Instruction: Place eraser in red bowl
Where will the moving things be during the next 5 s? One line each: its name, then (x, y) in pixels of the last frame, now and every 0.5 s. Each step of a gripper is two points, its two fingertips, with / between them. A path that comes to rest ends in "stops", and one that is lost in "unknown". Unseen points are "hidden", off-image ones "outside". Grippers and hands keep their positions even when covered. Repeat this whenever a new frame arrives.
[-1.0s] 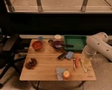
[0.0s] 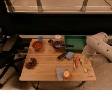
robot's right gripper: (86, 64)/(83, 53) (86, 64)/(83, 53) (86, 64)/(83, 53) (85, 64)/(83, 53) (76, 63)/(72, 53) (72, 63)/(66, 54) (68, 61)/(62, 52) (64, 58)/(59, 50) (64, 58)/(60, 50) (64, 59)/(60, 51) (63, 58)/(60, 54)

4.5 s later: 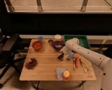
black eraser: (62, 56) (62, 55) (61, 54) (57, 51) (54, 50) (52, 50) (47, 49) (41, 47) (39, 46) (39, 44) (38, 43)
robot's right gripper: (64, 59)/(60, 51) (63, 58)/(60, 54) (62, 56)/(61, 55) (58, 52)/(58, 51) (55, 51)/(54, 50) (53, 50)/(53, 49) (44, 48)/(44, 47) (40, 47)/(40, 46) (41, 46)/(40, 45) (41, 44)/(39, 42) (41, 45)/(36, 39)

